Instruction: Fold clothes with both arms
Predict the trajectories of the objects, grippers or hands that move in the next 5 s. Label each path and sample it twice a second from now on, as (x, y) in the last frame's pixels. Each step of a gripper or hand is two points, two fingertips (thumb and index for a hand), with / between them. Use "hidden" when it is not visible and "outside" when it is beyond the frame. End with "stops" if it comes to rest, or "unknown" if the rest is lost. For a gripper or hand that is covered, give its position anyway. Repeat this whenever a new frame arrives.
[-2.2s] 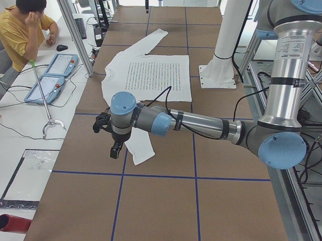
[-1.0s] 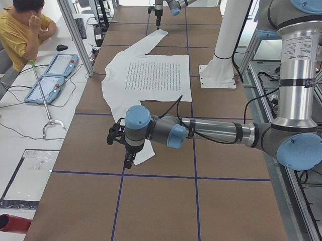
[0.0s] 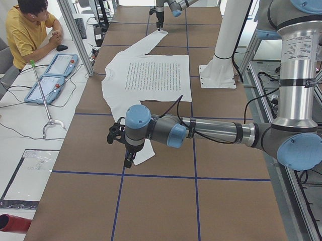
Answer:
hand on the left: (57, 35)/(60, 35) (58, 37)/(61, 37) (58, 37)/(61, 37) (58, 36)/(61, 36) (58, 36)/(61, 36) (58, 37)/(61, 37) (54, 28)/(58, 27) (51, 20)/(54, 16) (47, 11)/(51, 6) (50, 17)/(54, 13) (54, 25)/(58, 23)
robot's left gripper: (129, 164)/(136, 148) (129, 164)/(136, 148) (129, 164)/(136, 147) (129, 163)/(136, 147) (129, 163)/(136, 146) (130, 162)/(137, 145) (130, 163)/(137, 146) (131, 163)/(138, 147) (132, 163)/(139, 146) (134, 164)/(141, 147) (135, 169)/(139, 153)
robot's right gripper: (160, 32)/(162, 29) (160, 32)/(162, 30) (161, 31)/(161, 31) (158, 27)/(158, 27) (148, 34)/(148, 34) (131, 54)/(131, 54) (136, 78)/(136, 78) (140, 85)/(140, 85) (139, 86)/(141, 86) (135, 84)/(142, 83) (131, 71)/(139, 71)

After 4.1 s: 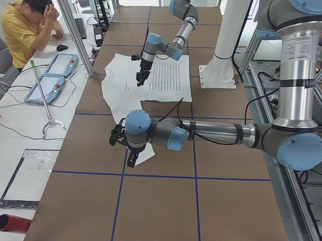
white long-sleeved shirt: (141, 88) (141, 88) (141, 88) (141, 88) (141, 87) (141, 87) (141, 86) (142, 84) (143, 81) (145, 79) (146, 77)
hand on the left: (47, 10)/(50, 5) (51, 18)/(54, 15) (54, 26)/(59, 25) (57, 33)/(62, 33) (58, 35)/(62, 35) (58, 36)/(62, 37) (58, 38)/(62, 38) (59, 38)/(63, 38) (59, 38)/(63, 39) (58, 37)/(61, 38) (56, 36)/(59, 38)
hand on the right: (53, 35)/(54, 39) (54, 34)/(54, 37) (54, 32)/(54, 35) (55, 31)/(54, 34) (56, 32)/(56, 36) (57, 34)/(57, 37) (58, 35)/(59, 38) stops
robot's left gripper: (133, 163)/(139, 146) (134, 166)/(140, 149) (136, 169)/(139, 154) (137, 167)/(140, 154) (140, 166)/(142, 155) (140, 162)/(141, 158) (137, 146)/(137, 146) (135, 116)/(135, 116) (144, 72)/(144, 72) (145, 48)/(145, 48) (146, 44)/(146, 44)
robot's right gripper: (139, 86)/(141, 86) (134, 83)/(141, 82) (131, 70)/(139, 69) (131, 67)/(139, 66) (131, 66)/(139, 66) (131, 66)/(139, 65) (134, 52)/(141, 52) (140, 28)/(144, 27) (145, 20)/(148, 19) (147, 20)/(149, 18) (149, 19)/(151, 18)

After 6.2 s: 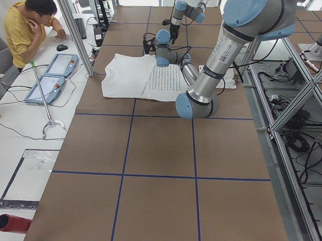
white long-sleeved shirt: (146, 77) (146, 77) (146, 77) (146, 77) (146, 77) (146, 77) (146, 77) (146, 77) (146, 77) (149, 76) (155, 74)
hand on the left: (33, 24)/(28, 20) (35, 25)/(30, 21) (36, 25)/(32, 22) (38, 26)/(35, 23) (43, 27)/(41, 26) (47, 29)/(49, 29) (52, 30)/(56, 32) (54, 33)/(59, 35) (56, 36)/(61, 37) stops
robot's left gripper: (156, 57)/(154, 46) (155, 62)/(153, 50) (155, 64)/(153, 53) (155, 64)/(153, 53) (157, 69)/(154, 58) (178, 86)/(174, 78) (190, 101)/(186, 94) (192, 102)/(189, 96) (192, 100)/(191, 99) (195, 93)/(195, 93) (201, 80)/(201, 80)
robot's right gripper: (166, 46)/(172, 44) (182, 56)/(187, 52) (185, 59)/(190, 55) (186, 58)/(188, 57) (188, 56)/(188, 56) (187, 54)/(187, 54) (187, 54)/(187, 54) (187, 55)/(187, 54) (187, 55)/(187, 55) (189, 53)/(189, 53) (194, 47)/(194, 47)

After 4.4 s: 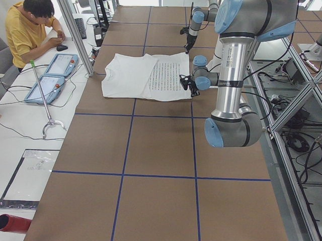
white long-sleeved shirt: (146, 77) (154, 75) (151, 75) (146, 75) (139, 74) (136, 74) (135, 75) (134, 75) (132, 76) stops
robot's left gripper: (193, 95)/(193, 95) (203, 85)/(202, 84) (188, 73)/(188, 73) (160, 79)/(160, 79) (136, 85)/(136, 85) (126, 89)/(126, 89) (121, 90)/(121, 90) (117, 92)/(117, 92) (114, 92)/(114, 92) (114, 93)/(114, 93) (115, 95)/(115, 95)
robot's right gripper: (187, 54)/(188, 54) (195, 49)/(195, 49) (184, 45)/(184, 45) (158, 45)/(158, 45) (139, 45)/(140, 45) (130, 49)/(130, 49) (128, 51)/(128, 51) (126, 52)/(127, 52) (124, 51)/(124, 51) (120, 48)/(120, 48) (121, 51)/(122, 51)

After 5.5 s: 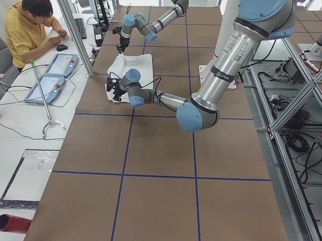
white long-sleeved shirt: (130, 78) (130, 78) (130, 78) (130, 78) (138, 74) (146, 70) (154, 66) (162, 64) (169, 62) stops
robot's left gripper: (114, 98)/(114, 95) (114, 99)/(114, 93) (114, 99)/(114, 92) (114, 99)/(114, 92) (114, 99)/(114, 93) (114, 99)/(114, 92) (116, 93)/(116, 86) (132, 77)/(131, 70) (164, 77)/(161, 70) (174, 83)/(170, 76) (172, 83)/(169, 77)
robot's right gripper: (121, 54)/(123, 52) (120, 52)/(126, 49) (137, 53)/(143, 51) (146, 56)/(152, 54) (147, 58)/(150, 57) (154, 51)/(154, 51) (181, 43)/(181, 43) (201, 43)/(203, 40) (173, 36)/(180, 33) (156, 34)/(164, 32) (155, 35)/(163, 32)

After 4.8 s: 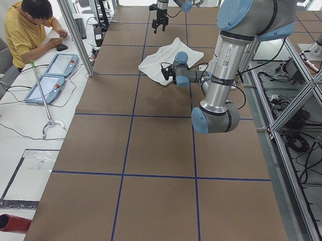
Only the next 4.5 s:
white long-sleeved shirt: (171, 61) (170, 62) (169, 62) (162, 65) (152, 70) (143, 74) stops
hand on the left: (58, 39)/(62, 40) (58, 38)/(62, 39) (58, 38)/(62, 39) (58, 38)/(62, 39) (58, 38)/(62, 38) (57, 38)/(61, 38) (57, 37)/(61, 36) (55, 36)/(59, 36) (54, 34)/(58, 35) (52, 33)/(57, 34)
robot's left gripper: (172, 83)/(169, 76) (170, 84)/(168, 79) (164, 83)/(164, 82) (140, 86)/(140, 86) (118, 85)/(118, 85) (113, 83)/(113, 82) (121, 83)/(120, 76) (124, 84)/(123, 77) stops
robot's right gripper: (156, 34)/(163, 32) (155, 35)/(163, 33) (155, 35)/(163, 33) (155, 37)/(163, 34) (156, 38)/(164, 35) (158, 41)/(165, 39) (161, 52)/(166, 48) (164, 64)/(166, 57) (168, 69)/(167, 62) (168, 63)/(166, 55)

